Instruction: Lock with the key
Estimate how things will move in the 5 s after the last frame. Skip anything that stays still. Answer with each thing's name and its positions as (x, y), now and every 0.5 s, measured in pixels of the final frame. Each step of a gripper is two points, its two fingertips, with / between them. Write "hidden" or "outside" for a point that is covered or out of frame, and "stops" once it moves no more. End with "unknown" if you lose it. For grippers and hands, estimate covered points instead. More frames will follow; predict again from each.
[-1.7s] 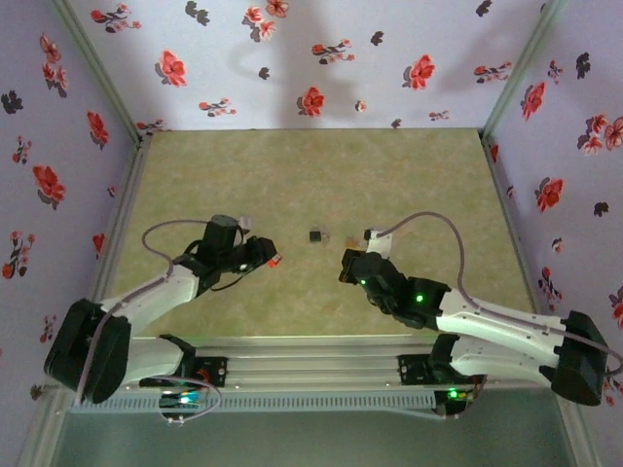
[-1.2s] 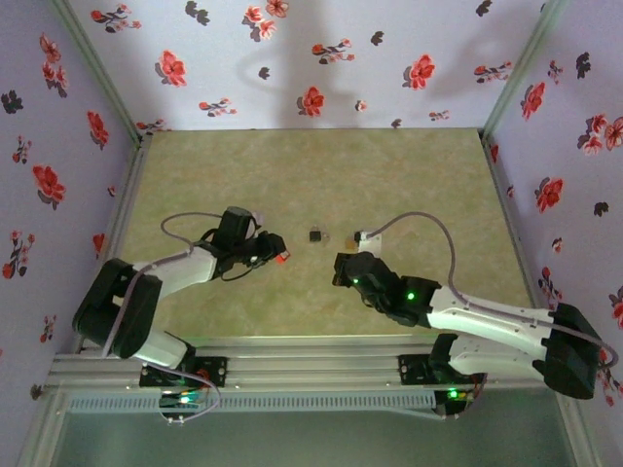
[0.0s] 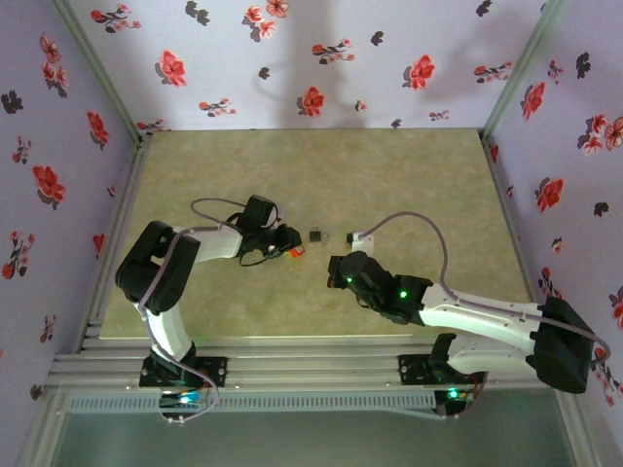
robot's left gripper: (296, 246)/(301, 243) (294, 248)/(300, 244) (285, 251)/(295, 245) (265, 258)/(286, 249) (233, 261)/(261, 252) (220, 260)/(249, 250) stops
robot's right gripper: (334, 258)/(334, 258) (333, 259)/(333, 259) (332, 262)/(332, 262) (331, 263)/(331, 263) (322, 253)/(322, 253) (316, 249)/(316, 249) (310, 252)/(310, 252) (305, 249)/(305, 249) (300, 245)/(300, 245) stops

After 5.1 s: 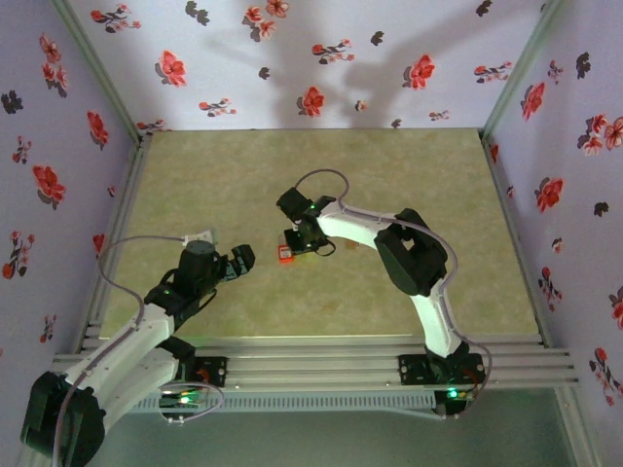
robot's left gripper: (218, 260)/(247, 250) (218, 260)/(247, 250) (218, 260)/(247, 250) (217, 261)/(246, 250) (208, 258)/(236, 245) (194, 261)/(221, 241) (188, 247)/(218, 227) (173, 228)/(209, 215) (152, 230)/(188, 215) (160, 232)/(194, 224) (167, 217)/(202, 213)
robot's right gripper: (298, 249)/(304, 248) (297, 248)/(306, 246) (287, 237)/(307, 231) (294, 223)/(331, 210) (348, 221)/(386, 213) (395, 217)/(434, 221) (426, 221)/(463, 232) (428, 221)/(462, 231) (430, 214)/(463, 223) stops

